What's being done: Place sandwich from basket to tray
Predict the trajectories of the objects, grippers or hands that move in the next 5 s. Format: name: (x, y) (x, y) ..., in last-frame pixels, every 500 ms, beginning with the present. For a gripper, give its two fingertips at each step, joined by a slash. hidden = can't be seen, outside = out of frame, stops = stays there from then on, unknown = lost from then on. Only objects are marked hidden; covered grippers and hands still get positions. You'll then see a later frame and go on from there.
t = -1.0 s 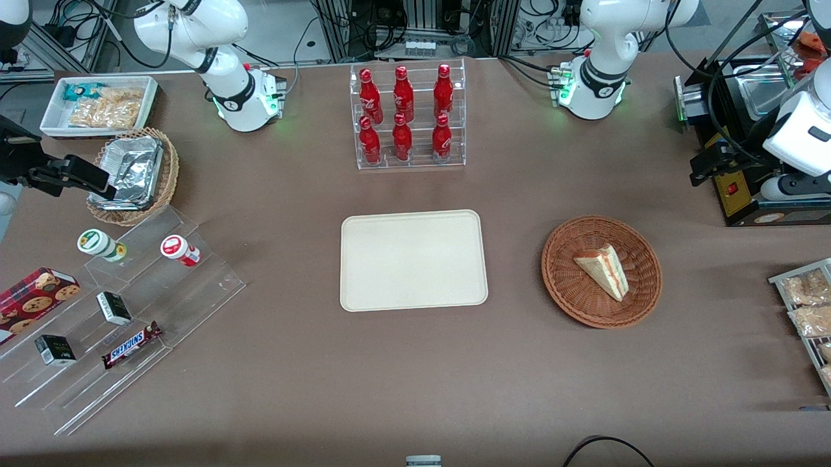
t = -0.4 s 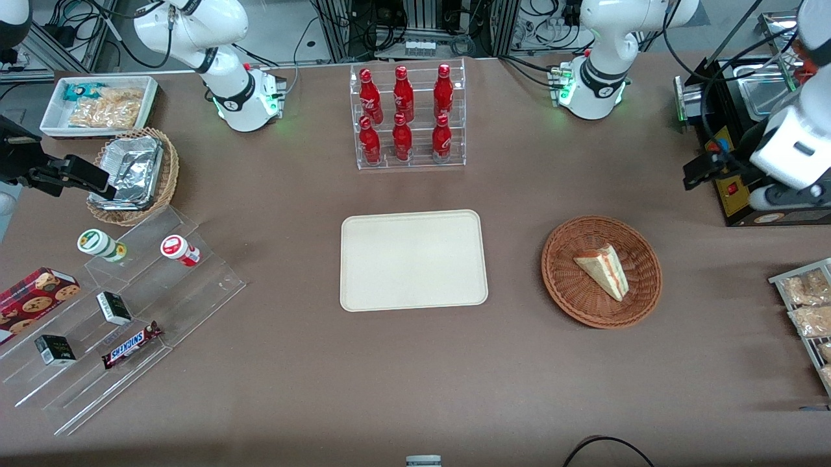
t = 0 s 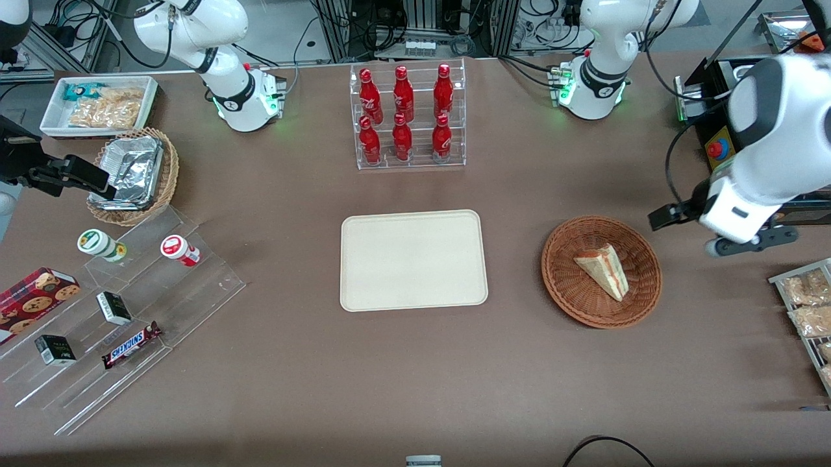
triangular sandwich: (604, 271) (604, 271) (604, 271) (604, 271) (610, 268) (598, 260) (505, 258) (418, 257) (411, 256) stops
gripper: (654, 226)/(697, 216) (604, 247)/(636, 230) (588, 261)/(615, 243) (592, 267)/(618, 248) (601, 264)/(610, 258) (611, 244)/(617, 240) (474, 241)/(480, 240) (415, 240)/(421, 240) (407, 242)/(414, 242) (390, 242)/(421, 242) (466, 233)/(508, 220)

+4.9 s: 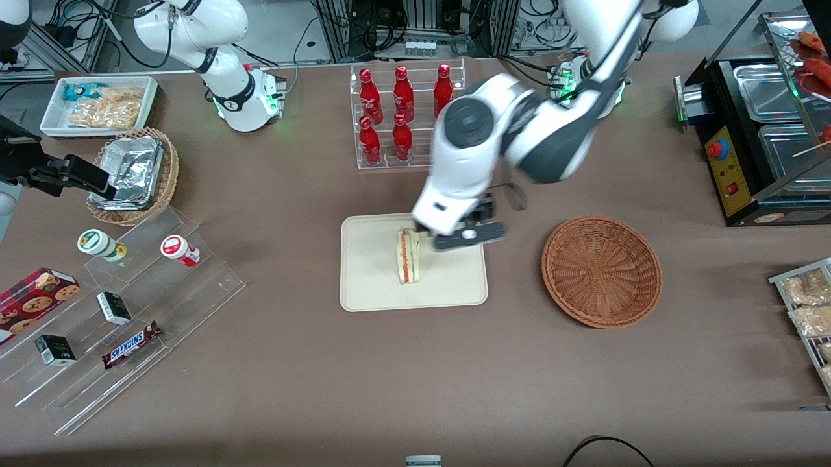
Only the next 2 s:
gripper: (431, 234)/(472, 225) (553, 225)/(598, 209) (651, 185)/(703, 177) (695, 168)/(750, 162) (679, 171)/(733, 168)

